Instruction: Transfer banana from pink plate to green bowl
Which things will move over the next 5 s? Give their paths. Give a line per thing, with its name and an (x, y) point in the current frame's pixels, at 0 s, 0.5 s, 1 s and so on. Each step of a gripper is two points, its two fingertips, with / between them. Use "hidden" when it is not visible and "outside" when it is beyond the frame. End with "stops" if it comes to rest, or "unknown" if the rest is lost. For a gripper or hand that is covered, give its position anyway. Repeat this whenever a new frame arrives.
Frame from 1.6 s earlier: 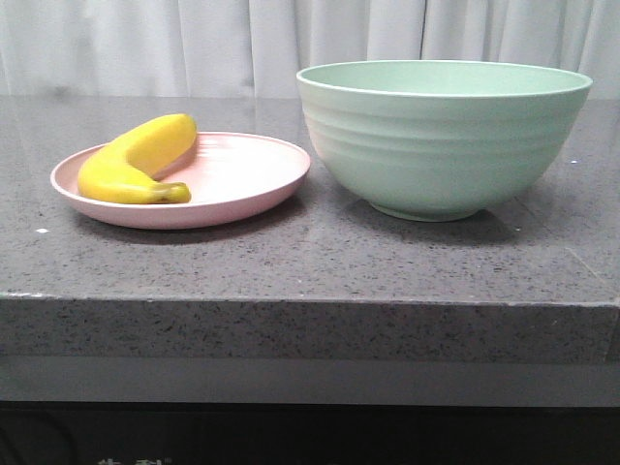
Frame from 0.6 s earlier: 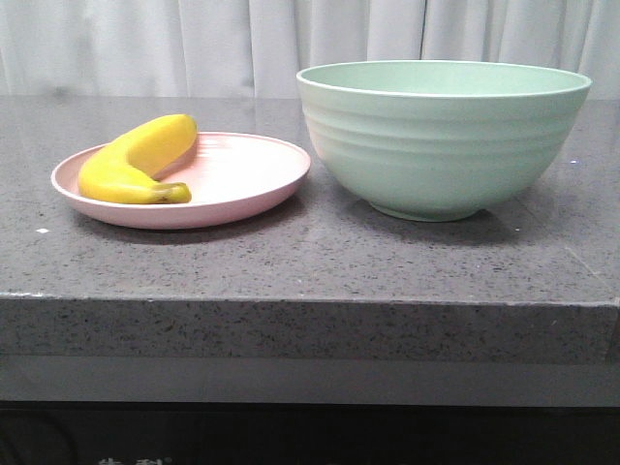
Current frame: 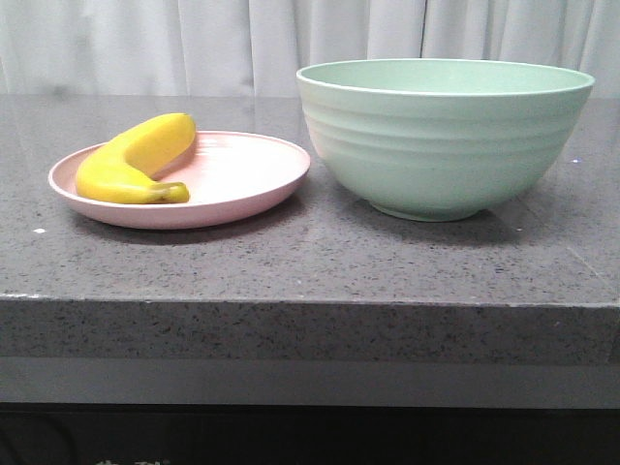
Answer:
yellow banana: (137, 160) (137, 160) (137, 160) (137, 160) (137, 160) (140, 160) (135, 131) (114, 28) (158, 31) (160, 35) (163, 40)
robot's left gripper: outside outside outside outside/(59, 45) (69, 148)/(135, 143) (83, 174)/(144, 171) (107, 160)/(141, 158) (75, 7)/(113, 0) (185, 8)/outside (204, 7)/outside (199, 6)/outside

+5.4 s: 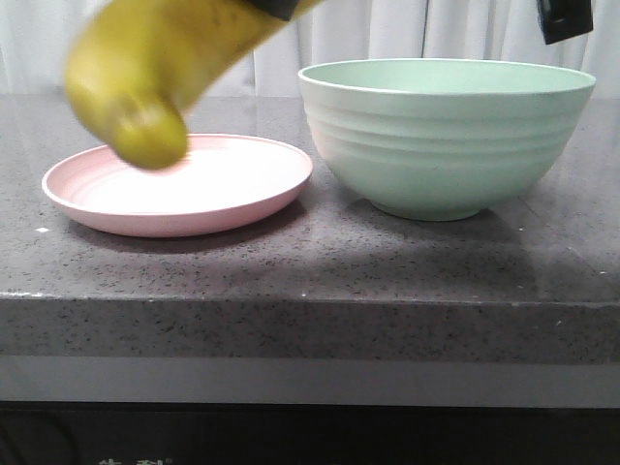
yellow banana: (176, 58) (380, 21) (419, 41) (415, 76) (414, 89) stops
robot's left gripper: (196, 4)/outside (188, 6)/outside (188, 6)/outside (188, 5)/outside (190, 5)/outside outside outside outside outside outside outside
robot's right gripper: outside outside outside (415, 0)/(448, 13) outside outside outside outside outside outside outside

